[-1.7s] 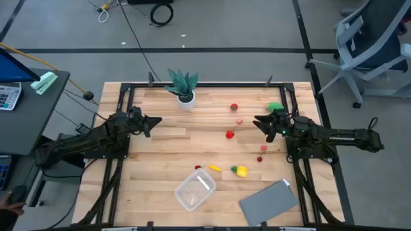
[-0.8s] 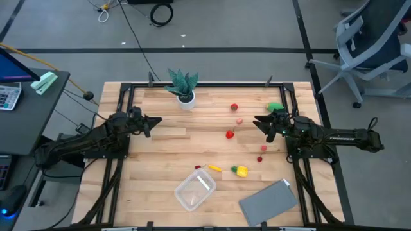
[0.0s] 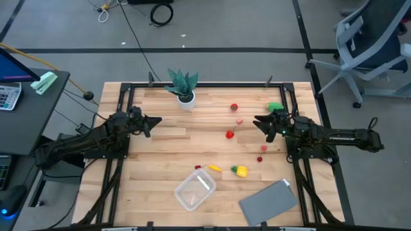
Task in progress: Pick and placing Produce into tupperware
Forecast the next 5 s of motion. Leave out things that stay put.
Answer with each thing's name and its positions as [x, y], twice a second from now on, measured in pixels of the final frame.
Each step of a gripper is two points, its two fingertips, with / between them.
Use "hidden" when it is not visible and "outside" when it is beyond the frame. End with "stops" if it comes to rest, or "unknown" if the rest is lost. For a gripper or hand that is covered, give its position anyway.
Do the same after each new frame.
robot's left gripper: [161, 118]/[162, 119] [161, 117]/[162, 118] [161, 117]/[162, 118] [159, 110]/[159, 110] stops
robot's right gripper: [253, 121]/[254, 117] [253, 121]/[254, 117] [253, 121]/[254, 116] [261, 108]/[260, 105] [282, 96]/[278, 93] [284, 91]/[283, 83] [268, 105]/[273, 93] [271, 115]/[276, 106] stops

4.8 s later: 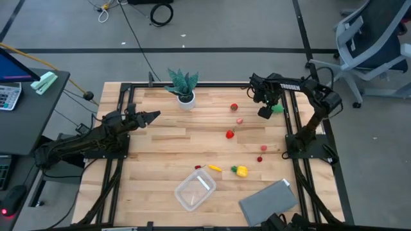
toy corn in green husk: [275, 108] [273, 111] [271, 114] [240, 112] [207, 140] [203, 165] [204, 176] [200, 173] [202, 177] [195, 184] [192, 185]
robot's right gripper: [270, 112]/[275, 103] [271, 113]/[275, 104] [265, 116]/[270, 111] [239, 111]/[243, 107] [204, 141]/[203, 134] [200, 168]/[199, 161] [200, 178]/[199, 170] [197, 176]/[197, 168] [197, 180]/[198, 172] [192, 187]/[192, 178] [192, 185]/[194, 175]

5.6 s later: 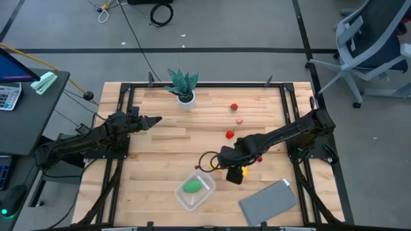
yellow toy bell pepper: [240, 171] hidden hidden hidden [204, 170] [204, 168] [202, 183] [205, 182] [203, 187] stops
robot's left gripper: [161, 117]/[162, 118] [161, 119]/[162, 120] [161, 120]/[162, 120] [161, 120]/[162, 120] [161, 120]/[162, 120] [161, 120]/[162, 120] [161, 120]/[162, 120] [161, 120]/[162, 120] [162, 121]/[161, 122] [177, 132]/[177, 135] [202, 149]/[203, 153]
robot's right gripper: [232, 170]/[236, 160] [245, 174]/[248, 164] [239, 175]/[242, 165] [240, 175]/[243, 165] [220, 179]/[223, 171] [202, 175]/[205, 167] [201, 188]/[203, 181] [202, 189]/[204, 178] [197, 166]/[201, 155] [200, 147]/[205, 138] [222, 136]/[227, 127]

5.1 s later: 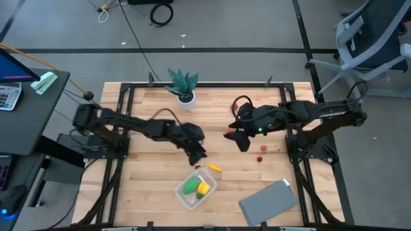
dark red cherry: [198, 167] hidden hidden hidden hidden hidden hidden hidden hidden [202, 180] [202, 180]
robot's left gripper: [207, 153]/[208, 157] [204, 161]/[205, 166] [204, 161]/[206, 167] [204, 161]/[206, 167] [205, 162]/[207, 166] [206, 165]/[206, 165] [204, 176]/[204, 176] [206, 170]/[206, 171] [205, 169]/[207, 173] [211, 160]/[213, 164] [211, 159]/[213, 164]
robot's right gripper: [224, 136]/[229, 127] [227, 138]/[232, 129] [227, 138]/[232, 128] [227, 138]/[232, 128] [228, 138]/[233, 129] [228, 138]/[233, 129] [228, 136]/[233, 126] [228, 136]/[234, 126] [252, 147]/[259, 137] [251, 160]/[260, 157] [256, 160]/[265, 155]

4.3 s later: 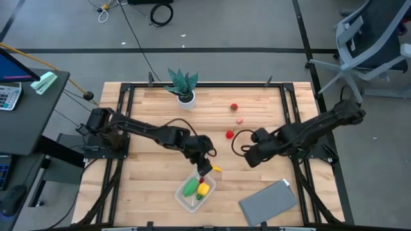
robot's right gripper: [253, 157]/[262, 151] [256, 160]/[265, 156] [253, 161]/[262, 157] [254, 159]/[263, 155] [256, 159]/[264, 155] [256, 158]/[264, 154] [247, 161]/[252, 159] [240, 164]/[243, 162] stops

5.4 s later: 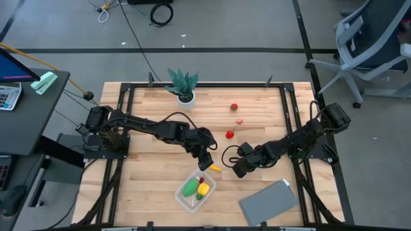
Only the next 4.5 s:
dark red cherry: hidden hidden hidden [218, 169] [208, 175] [205, 179] [206, 180] stops
robot's left gripper: [212, 158]/[214, 162] [212, 158]/[214, 162] [212, 158]/[214, 162] [212, 158]/[214, 161] [212, 147]/[214, 149] [212, 142]/[214, 145] [212, 142]/[214, 145] [211, 147]/[211, 151] [211, 160]/[210, 164] [215, 157]/[213, 166]
robot's right gripper: [238, 165]/[242, 162] [238, 165]/[241, 163] [236, 166]/[238, 164] [217, 171]/[218, 168] [208, 176]/[208, 172] [203, 184]/[203, 180] [206, 185]/[206, 179] [213, 182]/[215, 175] [225, 159]/[229, 153] [226, 156]/[229, 150]

